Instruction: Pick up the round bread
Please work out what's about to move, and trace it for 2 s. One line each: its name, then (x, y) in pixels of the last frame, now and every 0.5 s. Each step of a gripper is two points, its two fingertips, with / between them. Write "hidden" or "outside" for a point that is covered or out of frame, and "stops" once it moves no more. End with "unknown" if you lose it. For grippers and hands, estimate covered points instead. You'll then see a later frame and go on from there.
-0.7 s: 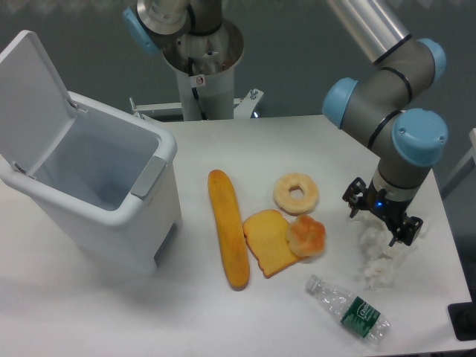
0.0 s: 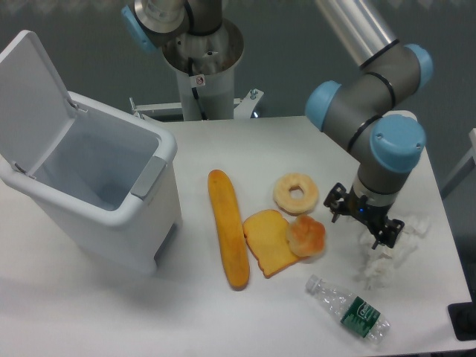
round orange bread roll: (306, 237) (306, 237) (306, 237) (304, 237) (314, 243)
gripper: (376, 246)/(338, 222) (339, 240)/(305, 217) (324, 237)/(293, 214) (316, 235)/(298, 223) (313, 229)/(313, 229)

